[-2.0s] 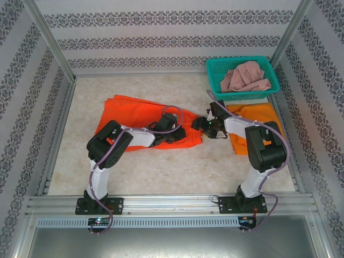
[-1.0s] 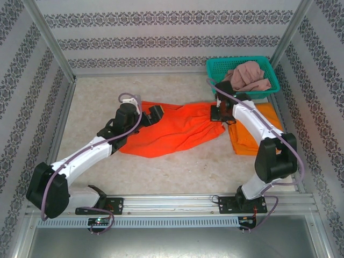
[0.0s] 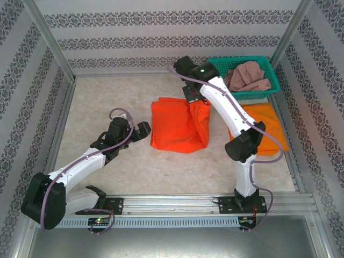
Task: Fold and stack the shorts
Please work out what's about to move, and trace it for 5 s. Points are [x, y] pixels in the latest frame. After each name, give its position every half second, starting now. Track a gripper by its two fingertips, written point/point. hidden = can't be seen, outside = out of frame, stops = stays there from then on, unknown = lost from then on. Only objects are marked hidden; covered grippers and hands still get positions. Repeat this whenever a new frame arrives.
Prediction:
red-orange shorts: [180, 125] [172, 129] [172, 127] [171, 127] [171, 127] [171, 127] [171, 127] [171, 127] [171, 127] [171, 127] [185, 127]
robot's left gripper: [132, 133]/[147, 126] [126, 134]/[141, 127] [134, 126]/[146, 118] [155, 127]/[165, 119] [153, 138]/[162, 130] [149, 124]/[162, 117] [152, 131]/[165, 125] [151, 132]/[164, 126] [151, 132]/[164, 126] [151, 132]/[164, 126] [145, 132]/[159, 125]
robot's right gripper: [199, 96]/[200, 96] [154, 117]/[163, 116] [168, 97]/[177, 104] [171, 92]/[179, 101] [169, 94]/[177, 103] [172, 84]/[183, 92] [183, 108]/[199, 110] [187, 121]/[202, 124] [185, 124]/[197, 126] [185, 127]/[189, 128] [201, 122]/[202, 122]

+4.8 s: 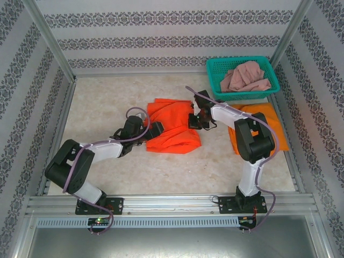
red-orange shorts: [173, 127] [203, 127] [225, 125] [239, 119] [251, 118] [254, 124] [255, 128] stops
pink shorts: [246, 78] [246, 78] [246, 78] [246, 78] [246, 78] [246, 78] [246, 79] [246, 79] [246, 80] [242, 81] [216, 57]
robot's left gripper: [148, 133]/[161, 127] [144, 130]/[158, 124] [144, 132]/[157, 126] [143, 133]/[156, 126] [142, 133]/[156, 127] [142, 133]/[155, 126] [141, 134]/[154, 127] [140, 131]/[153, 124] [138, 133]/[152, 126] [136, 131]/[151, 125] [134, 127]/[148, 121]
robot's right gripper: [191, 127]/[191, 127] [219, 119]/[220, 119] [238, 110]/[238, 110] [250, 105]/[250, 105] [267, 104]/[267, 104] [275, 110]/[276, 110] [272, 112]/[292, 112] [239, 80]/[257, 88] [234, 75]/[247, 78] [241, 68]/[241, 68] [217, 14]/[218, 14]

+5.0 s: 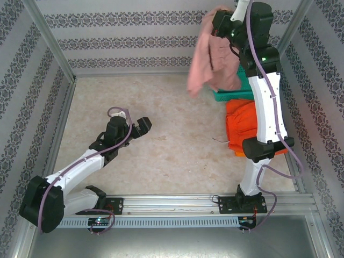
pink shorts: [216, 57] [205, 71] [194, 86] [183, 101] [183, 100] [183, 100] [150, 83] [141, 104] [158, 121] stops
robot's left gripper: [134, 128]/[148, 121] [127, 124]/[142, 117] [123, 125]/[137, 116] [112, 134]/[122, 121] [114, 136]/[124, 123] [116, 135]/[125, 123] [114, 127]/[121, 116] [105, 121]/[112, 110] [102, 131]/[109, 119] [106, 122]/[112, 112] [112, 118]/[118, 110]
robot's right gripper: [218, 14]/[218, 14] [178, 28]/[190, 29] [163, 95]/[180, 87] [151, 120]/[163, 113] [154, 122]/[162, 119] [158, 117]/[159, 117] [137, 55]/[137, 55] [149, 62]/[149, 62] [188, 112]/[188, 112] stops

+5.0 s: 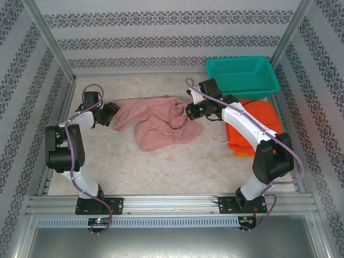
pink shorts: [159, 121] [158, 121] [158, 121] [145, 99] [124, 62] [114, 58] [110, 79] [130, 108] [145, 124] stops
robot's left gripper: [112, 118]/[118, 110] [117, 116]/[121, 110] [118, 109]/[119, 106] [113, 90]/[113, 90] [53, 13]/[53, 13] outside outside [84, 34]/[84, 34] [90, 51]/[101, 39] [104, 112]/[117, 99] [109, 144]/[121, 131]
robot's right gripper: [187, 112]/[188, 112] [187, 112]/[187, 112] [187, 113]/[187, 113] [187, 106]/[187, 105] [192, 59]/[193, 58] [187, 42]/[187, 41] [192, 61]/[192, 61] [188, 73]/[192, 73] [182, 69]/[195, 73] [172, 109]/[186, 111] [178, 127]/[191, 130]

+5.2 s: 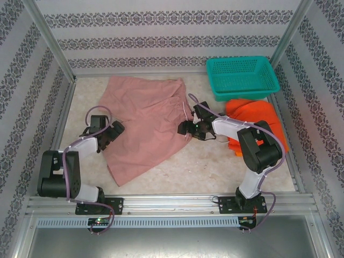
pink shorts: [145, 125] [142, 120] [142, 120] [144, 120] [149, 119] [149, 119] [149, 119] [149, 119] [149, 116] [149, 116] [146, 118]
robot's left gripper: [107, 141]/[120, 129] [99, 120]/[112, 109] [116, 123]/[130, 114] [113, 150]/[126, 139] [104, 141]/[118, 129] [99, 165]/[109, 150] [104, 177]/[110, 164] [106, 170]/[110, 163] [101, 149]/[101, 149] [100, 148]/[100, 148] [97, 147]/[97, 147]
robot's right gripper: [180, 132]/[192, 136] [177, 133]/[189, 138] [171, 80]/[184, 86] [169, 82]/[179, 87] [178, 83]/[189, 90] [165, 63]/[182, 64] [190, 98]/[207, 97] [191, 111]/[207, 104] [191, 142]/[197, 123] [195, 139]/[194, 126] [192, 134]/[192, 133]

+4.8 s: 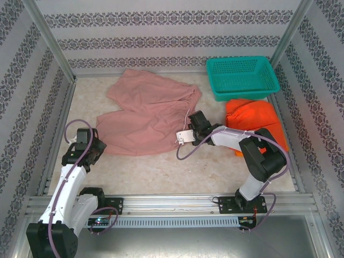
pink shorts: [149, 116] [142, 121] [134, 125] [129, 129] [134, 132] [138, 134] [138, 131] stops
robot's left gripper: [98, 147]/[98, 147] [80, 131]/[80, 131] [53, 94]/[53, 94] [85, 82]/[85, 82] [104, 83]/[111, 80] [96, 91]/[114, 82] [106, 131]/[119, 120] [107, 117]/[120, 107] [166, 127]/[172, 125] [173, 143]/[177, 142] [174, 142]/[177, 141]
robot's right gripper: [194, 138]/[192, 128] [187, 133]/[187, 133] [182, 137]/[182, 137] [184, 148]/[184, 148] [187, 156]/[190, 156] [174, 141]/[185, 142] [170, 150]/[182, 153] [173, 132]/[186, 136] [191, 136]/[204, 141] [186, 142]/[196, 152] [180, 142]/[188, 152]

